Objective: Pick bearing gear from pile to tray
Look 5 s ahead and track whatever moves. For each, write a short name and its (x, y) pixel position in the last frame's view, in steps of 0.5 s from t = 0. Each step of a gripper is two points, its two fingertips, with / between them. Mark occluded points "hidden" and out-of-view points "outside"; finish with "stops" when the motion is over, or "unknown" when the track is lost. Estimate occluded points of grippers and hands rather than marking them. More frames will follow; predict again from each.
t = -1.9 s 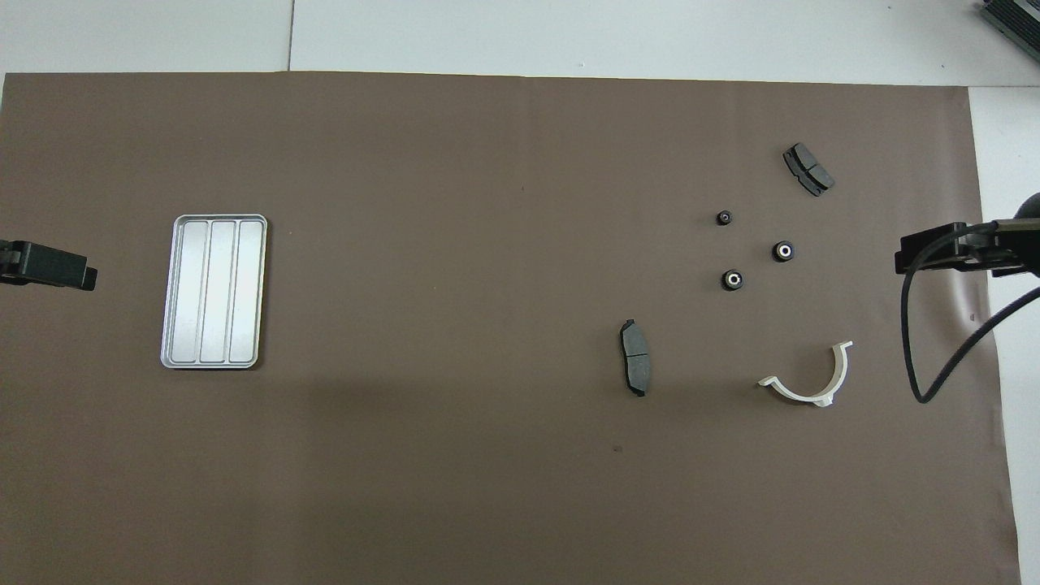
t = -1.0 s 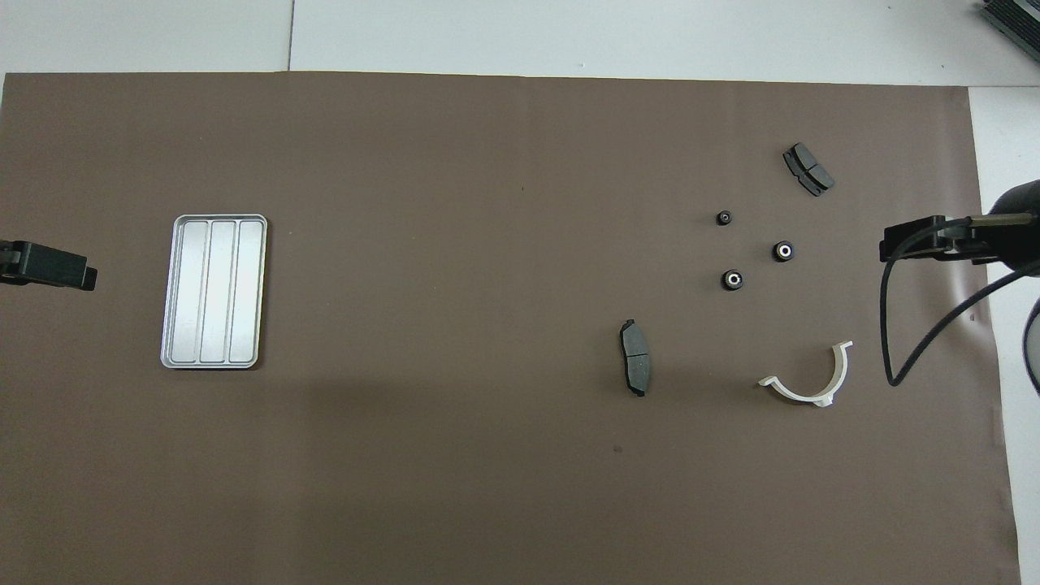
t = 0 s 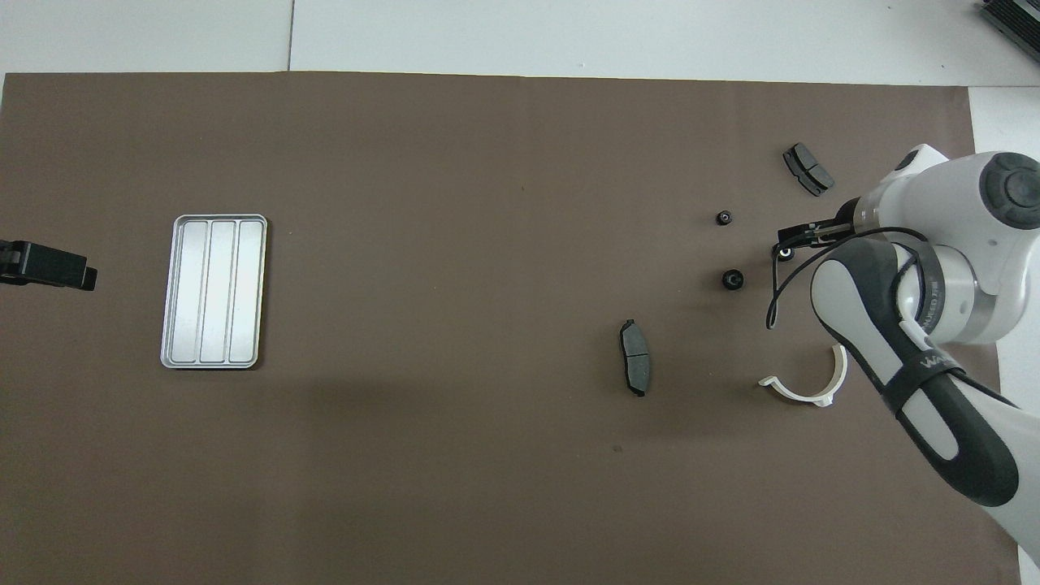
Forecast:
robot's right gripper: (847, 233)/(788, 240) (818, 238)/(764, 244) (816, 243)/(762, 250) (807, 244)/(768, 250) (804, 246)/(770, 251) (795, 247)/(775, 250) (792, 237)/(772, 240) (704, 205)/(681, 206) (557, 248)/(535, 246) (489, 265)/(468, 262) (510, 257)/(468, 251)

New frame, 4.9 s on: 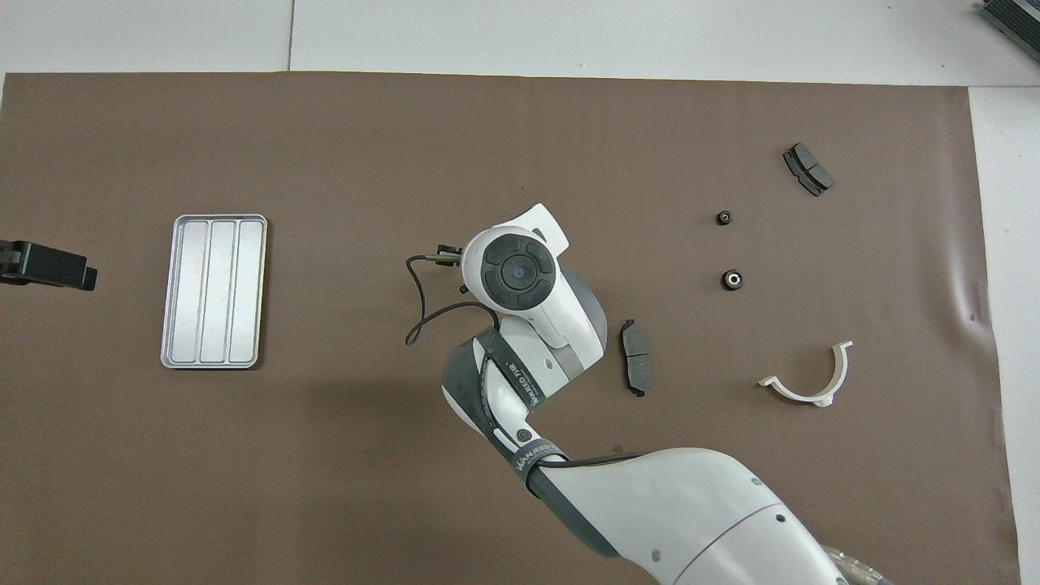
black bearing gear: (733, 280) hidden hidden (733, 280) (733, 280) (733, 280) (732, 275) (725, 251) (723, 237) hidden hidden
robot's left gripper: (84, 278)/outside (84, 278)/outside (96, 293)/(7, 285) (223, 269)/(141, 257) (376, 252)/(306, 245) (454, 240)/(393, 237) (487, 237)/(430, 234) (502, 255)/(446, 252) (493, 263)/(459, 262) (490, 271)/(465, 271) (474, 262)/(454, 262)
robot's right gripper: (501, 262)/(466, 256) (625, 209)/(565, 198) (749, 229)/(689, 238) (772, 254)/(719, 269) (755, 271)/(717, 282) (750, 278)/(721, 288) (744, 279)/(725, 285) (744, 250)/(724, 253) (734, 234)/(712, 236) (731, 233)/(708, 235) (720, 236)/(697, 237)

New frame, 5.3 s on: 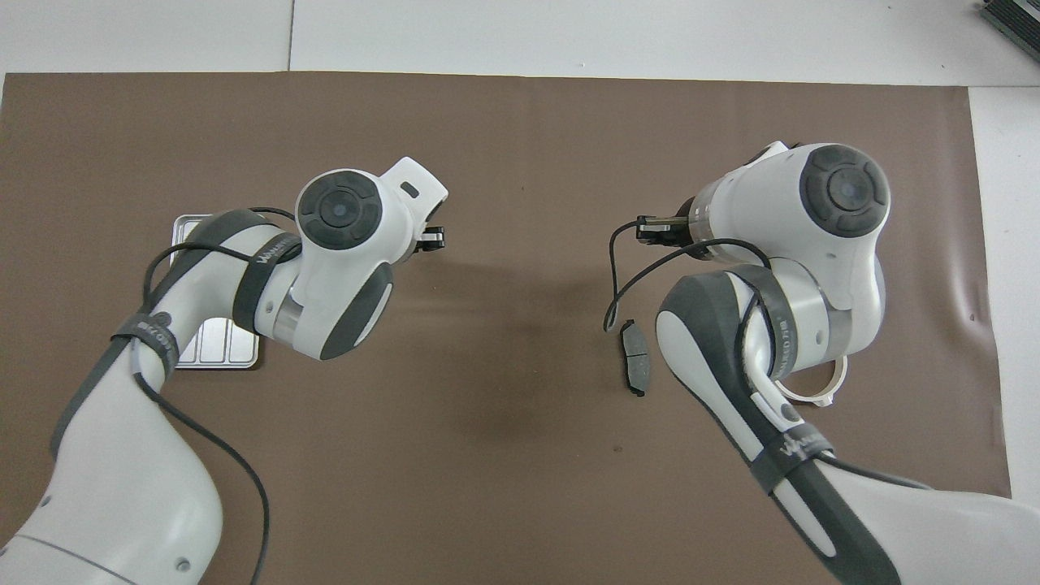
black bearing gear: hidden (296, 242) (241, 254) (241, 255) (239, 255) hidden hidden (239, 255) stops
robot's left gripper: (412, 243)/(390, 244) (281, 249)/(258, 251) (235, 254)/(213, 256) (253, 250)/(205, 254) (286, 238)/(222, 237) (386, 241)/(323, 238) (468, 238)/(409, 237) (492, 228)/(434, 228) (503, 255)/(447, 253) (495, 267)/(459, 265) (480, 268)/(460, 268)
robot's right gripper: (674, 238)/(652, 237) (521, 260)/(500, 255) (494, 276)/(463, 269) (614, 213)/(555, 202) (761, 187)/(701, 194) (766, 207)/(713, 214) (744, 212)/(713, 216) (741, 218)/(714, 221) (733, 220)/(719, 221) (733, 218)/(718, 219) (737, 201)/(721, 202)

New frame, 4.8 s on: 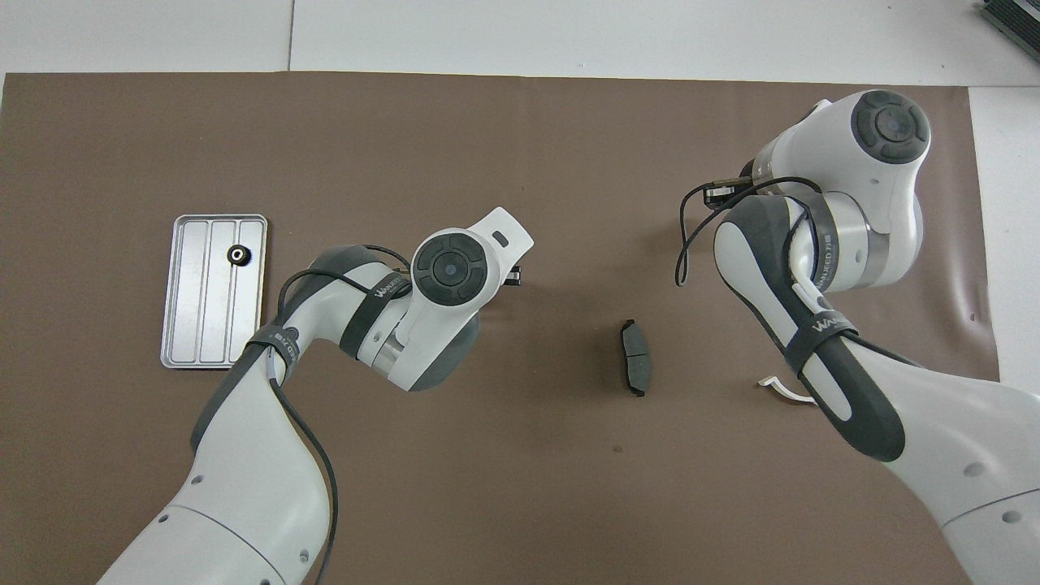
black bearing gear: hidden (366, 245) (302, 266) (245, 297) (224, 316) (221, 317) hidden hidden (221, 317) stops
robot's left gripper: (486, 272)/(466, 272) (404, 246)/(381, 248) (287, 275)/(263, 277) (227, 295)/(205, 296) (234, 311)/(199, 312) (260, 280)/(195, 279) (346, 282)/(281, 279) (434, 295)/(373, 294) (500, 260)/(443, 260) (512, 246)/(457, 247) (512, 252)/(459, 252)
robot's right gripper: (734, 203)/(719, 204) (689, 200)/(673, 198) (543, 231)/(528, 227) (492, 268)/(473, 263) (546, 239)/(490, 224) (707, 173)/(643, 161) (864, 176)/(785, 166) (994, 236)/(904, 230) (973, 254)/(886, 250) (977, 260)/(892, 252) (969, 258)/(882, 255)

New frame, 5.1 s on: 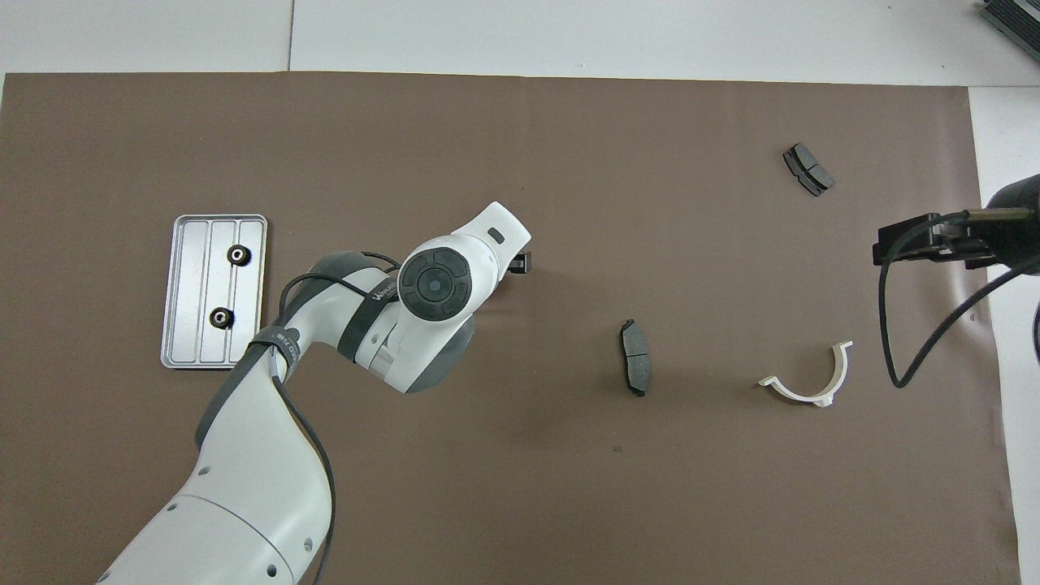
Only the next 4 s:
small black bearing gear: hidden hidden hidden (288, 236) (227, 244) (215, 262) (211, 271) stops
robot's left gripper: (511, 254)/(458, 255) (492, 256)/(476, 256) (447, 245)/(432, 246) (287, 239)/(270, 241) (209, 244)/(193, 245) (216, 260)/(194, 262) (215, 258)/(152, 260) (135, 249)/(54, 249) (93, 252)/(2, 252)

